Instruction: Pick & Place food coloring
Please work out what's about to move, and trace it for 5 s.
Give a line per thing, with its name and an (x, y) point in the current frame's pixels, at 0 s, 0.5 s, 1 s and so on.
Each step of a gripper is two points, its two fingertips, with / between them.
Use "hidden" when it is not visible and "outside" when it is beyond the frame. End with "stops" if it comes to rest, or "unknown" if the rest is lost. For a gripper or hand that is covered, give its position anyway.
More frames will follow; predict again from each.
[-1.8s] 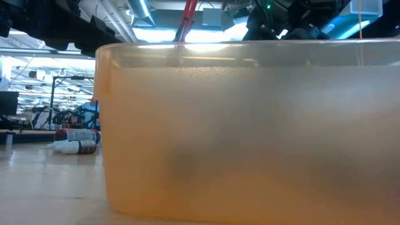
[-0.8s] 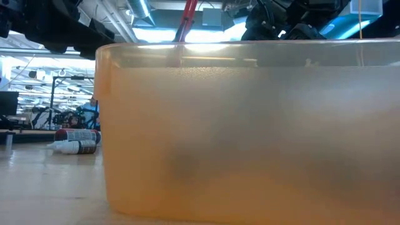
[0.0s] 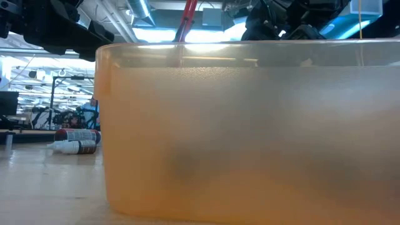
left gripper: (136, 77)/(146, 71) (136, 77)/(146, 71) (136, 77)/(146, 71) (136, 77)/(146, 71) (137, 76)/(147, 70) (139, 75)/(148, 69) (132, 59)/(143, 47) (147, 45)/(157, 29) (176, 36)/(184, 17) (206, 29)/(213, 7) (237, 65)/(218, 51)
right gripper: (261, 109)/(283, 111) (258, 109)/(280, 111) (252, 108)/(278, 110) (245, 93)/(271, 95) (246, 77)/(273, 79) (259, 61)/(277, 63) (282, 60)/(301, 63) (298, 69)/(321, 72) (309, 79)/(333, 82) (319, 88)/(344, 91) (320, 90)/(345, 93)

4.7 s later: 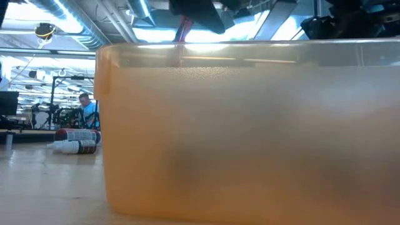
left gripper: (221, 33)/(236, 10) (245, 81)/(209, 72) (228, 97)/(208, 89) (226, 100)/(209, 93) (224, 103)/(211, 97) (226, 134)/(212, 128) (226, 153)/(206, 149) (228, 157)/(207, 152) (230, 160)/(208, 155) stops

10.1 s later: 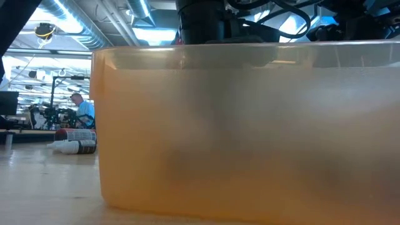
left gripper: (231, 164)/(210, 159) (232, 162)/(211, 158) (234, 160)/(212, 156) (236, 159)/(215, 155) (238, 158)/(217, 154) (239, 160)/(217, 156) (239, 162)/(217, 159) (239, 159)/(218, 156) (239, 156)/(219, 153) (238, 149)/(219, 145) (239, 145)/(220, 141)

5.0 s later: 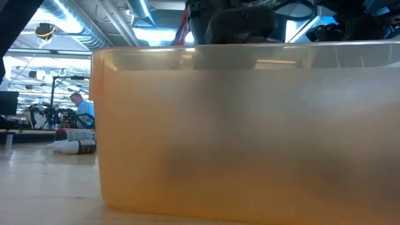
left gripper: (239, 145)/(220, 141) (253, 122)/(233, 119) (262, 114)/(238, 111) (262, 116)/(233, 112) (259, 133)/(230, 129) (257, 147)/(229, 144) (255, 162)/(228, 159) (254, 162)/(230, 159) (251, 162)/(233, 159) (250, 162)/(234, 159) (250, 150)/(234, 146)

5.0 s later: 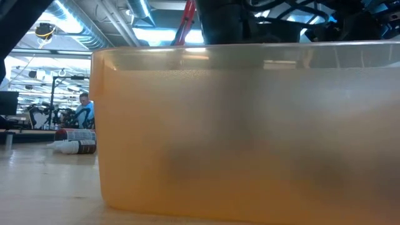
blue food coloring bottle: hidden hidden (252, 43) (264, 32) (267, 29) (272, 26) (274, 26) (273, 28) (271, 33) (261, 35) hidden
left gripper: (250, 150)/(234, 146) (249, 103)/(234, 100) (263, 55)/(251, 52) (280, 27)/(267, 24) (283, 24)/(269, 20) (290, 19)/(276, 15) (291, 18)/(277, 14) (265, 16)/(259, 12) (201, 13)/(213, 10) (161, 54)/(153, 53) (176, 67)/(163, 68)
right gripper: (322, 92)/(347, 96) (320, 89)/(345, 92) (298, 38)/(309, 32) (297, 17)/(291, 6) (301, 17)/(293, 3) (299, 23)/(302, 11) (298, 24)/(299, 14) (296, 23)/(297, 16) (290, 23)/(294, 21) (265, 38)/(273, 40) (250, 76)/(260, 78)

